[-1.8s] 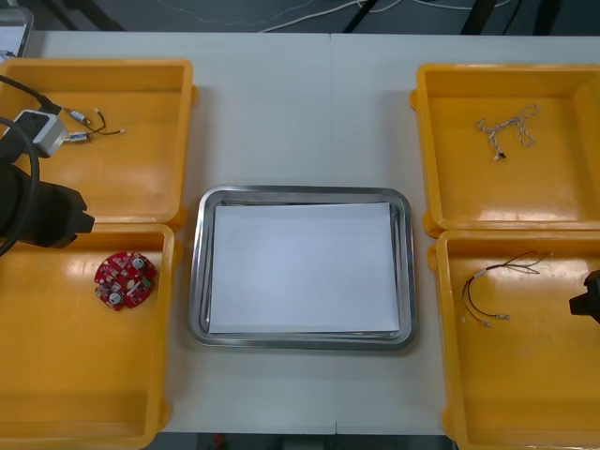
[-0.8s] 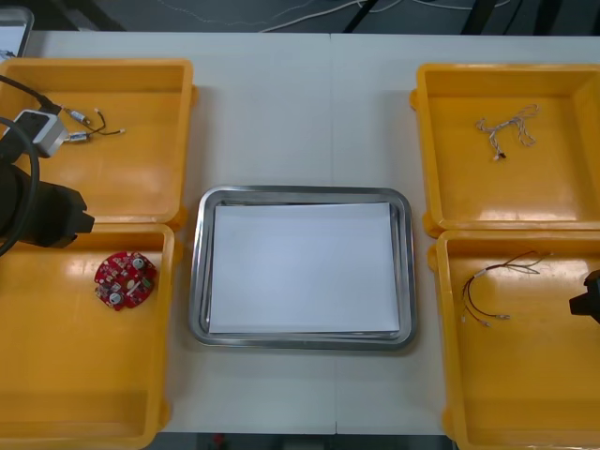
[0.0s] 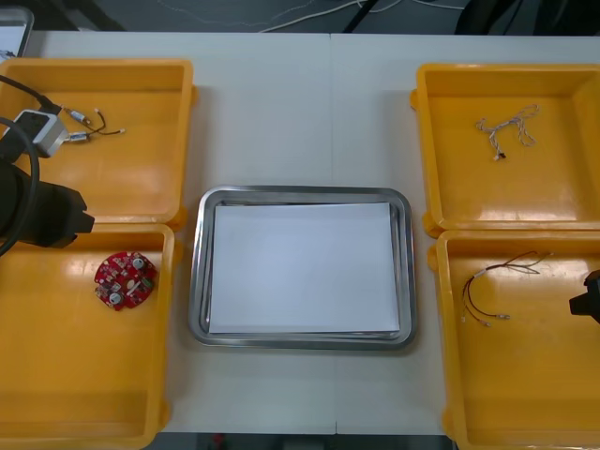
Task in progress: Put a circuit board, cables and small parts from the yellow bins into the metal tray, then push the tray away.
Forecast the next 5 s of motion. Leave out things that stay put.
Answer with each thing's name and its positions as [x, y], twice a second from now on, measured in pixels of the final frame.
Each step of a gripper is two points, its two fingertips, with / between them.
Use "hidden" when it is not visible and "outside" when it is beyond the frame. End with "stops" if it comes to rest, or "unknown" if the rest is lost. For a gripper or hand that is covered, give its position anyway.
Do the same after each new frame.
robot's left gripper: [89, 225]/[54, 217] [89, 225]/[54, 217] [89, 225]/[54, 217] [89, 225]/[54, 217] [89, 228]/[54, 220] [96, 249]/[62, 241] [58, 303]/[23, 295] [85, 281]/[49, 279] [117, 284]/[83, 282] [120, 294]/[89, 290] [128, 297]/[98, 292]
robot's right gripper: [572, 309]/outside [572, 309]/outside [572, 309]/outside [572, 309]/outside [572, 309]/outside [564, 315]/[598, 316] [542, 320]/[573, 313] [518, 325]/[539, 305] [498, 314]/[518, 292] [500, 323]/[521, 303] [494, 322]/[514, 302]

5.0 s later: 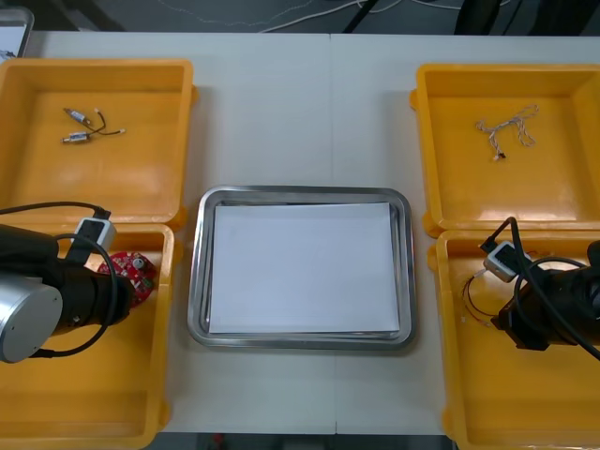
red circuit board: [126, 280] [126, 280] [126, 280] [126, 280] [127, 280] [129, 279] [131, 278] [132, 277] [131, 280] [123, 299] [94, 320]
red, black and yellow cable: [495, 284] [495, 284] [495, 284] [495, 284] [495, 284] [495, 284] [494, 284] [496, 284] [514, 291] [532, 302] [542, 312]
robot's left gripper: [128, 297]/[98, 292] [131, 300]/[101, 296] [135, 304]/[105, 299] [138, 305]/[108, 301] [140, 306]/[111, 301] [140, 307]/[113, 302] [140, 304]/[115, 300] [132, 303]/[123, 301] [133, 305]/[124, 303] [124, 327]/[115, 326] [88, 349]/[79, 346]
robot's right gripper: [494, 322]/[514, 302] [489, 331]/[508, 310] [484, 335]/[503, 315] [486, 333]/[505, 313] [486, 332]/[506, 311] [489, 332]/[504, 317] [495, 325]/[496, 324] [506, 324]/[507, 323] [537, 325]/[538, 324] [560, 347]/[561, 346] [571, 376]/[572, 375]

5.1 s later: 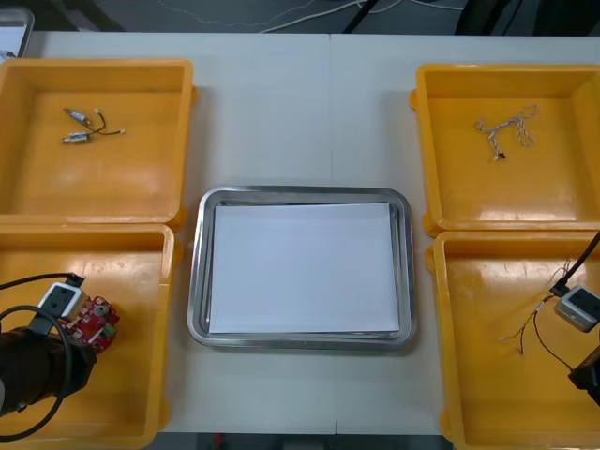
red circuit board: [88, 324] [65, 330] [61, 334] [58, 339] stops
red, black and yellow cable: [544, 314] [547, 324] [540, 316] [533, 308] stops
robot's left gripper: [82, 354]/[72, 351] [60, 359]/[50, 357] [55, 367]/[45, 365] [59, 368]/[37, 363] [67, 369]/[43, 364] [60, 349]/[35, 344] [61, 337]/[34, 339] [46, 329]/[15, 340] [71, 322]/[43, 339] [77, 321]/[50, 339] [84, 324]/[58, 343]
robot's right gripper: [573, 381]/[574, 380] [573, 403]/[574, 402] [562, 408]/[581, 387] [546, 378]/[571, 364] [537, 366]/[570, 370] [521, 324]/[554, 338] [514, 290]/[542, 316] [525, 280]/[544, 313] [528, 274]/[545, 306] [522, 275]/[538, 305] [509, 276]/[521, 306]

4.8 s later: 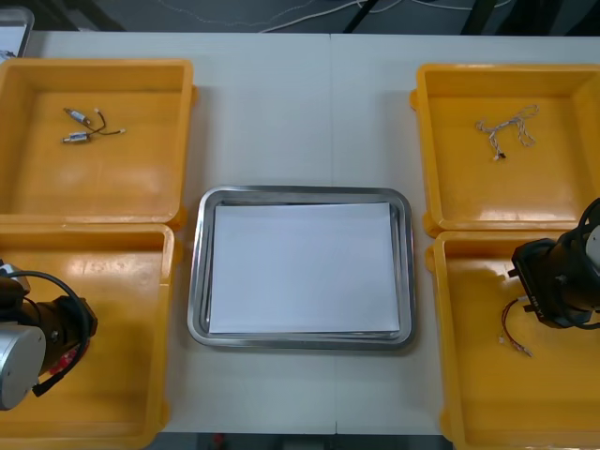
red circuit board: [59, 341] [59, 341] [59, 341] [59, 341] [59, 341] [60, 339] [61, 335] [56, 327] [59, 304] [82, 281] [113, 265]
red, black and yellow cable: [531, 308] [531, 308] [531, 308] [531, 308] [530, 308] [529, 306] [529, 302] [545, 292] [560, 283] [561, 286] [550, 289]
robot's left gripper: [82, 323]/[55, 342] [90, 322]/[64, 340] [95, 329]/[69, 348] [93, 333]/[67, 352] [93, 333]/[68, 352] [84, 340]/[75, 347] [81, 341]/[77, 344] [79, 337]/[75, 340] [77, 318]/[72, 320] [96, 303]/[91, 304] [116, 288]/[111, 289]
robot's right gripper: [513, 277]/[526, 307] [506, 273]/[518, 302] [509, 281]/[521, 310] [506, 285]/[518, 314] [504, 286]/[515, 315] [510, 298]/[511, 299] [516, 297]/[516, 297] [536, 290]/[536, 291] [560, 276]/[560, 277] [557, 284]/[558, 285] [540, 291]/[541, 292]

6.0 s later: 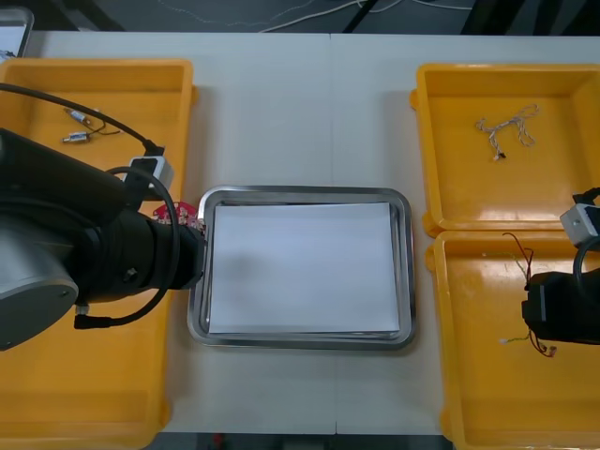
red circuit board: [177, 232] [191, 251] [205, 271] [217, 281] [228, 283] [238, 285] stops
red, black and yellow cable: [529, 296] [524, 286] [520, 277] stops
robot's left gripper: [187, 262]/[182, 262] [212, 288]/[206, 288] [211, 305]/[206, 304] [236, 306]/[232, 306] [249, 309]/[244, 309] [250, 314]/[246, 314] [248, 309]/[244, 308] [262, 308]/[242, 304] [270, 308]/[240, 303] [276, 295]/[244, 291] [238, 256]/[205, 257]
robot's right gripper: [525, 313]/[525, 313] [516, 291]/[517, 292] [516, 291]/[517, 291] [516, 290]/[517, 290] [516, 290]/[517, 290] [516, 290]/[517, 290] [516, 290]/[517, 290] [516, 290]/[517, 290] [516, 290]/[517, 290] [516, 290]/[517, 290] [520, 288]/[521, 288]

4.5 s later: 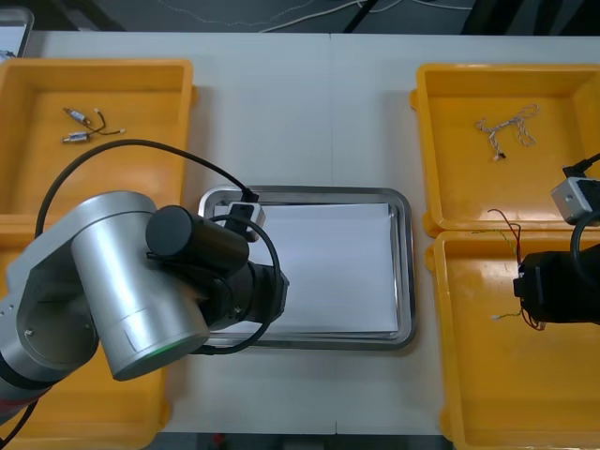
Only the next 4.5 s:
red, black and yellow cable: [518, 273] [522, 273] [483, 271] [425, 286] [381, 297] [349, 305] [336, 311] stops
robot's left gripper: [276, 295]/[244, 291] [238, 256]/[205, 257] [165, 215]/[131, 206] [128, 201]/[94, 188] [115, 194]/[87, 180] [132, 191]/[111, 171] [127, 181]/[104, 165] [121, 174]/[101, 159] [108, 168]/[88, 154] [76, 145]/[53, 131]
robot's right gripper: [516, 290]/[517, 290] [520, 288]/[521, 288] [487, 292]/[487, 292] [430, 302]/[431, 301] [382, 307]/[382, 306] [375, 312]/[375, 311] [360, 316]/[360, 315] [362, 328]/[361, 303] [380, 338]/[378, 304] [384, 300]/[386, 265]

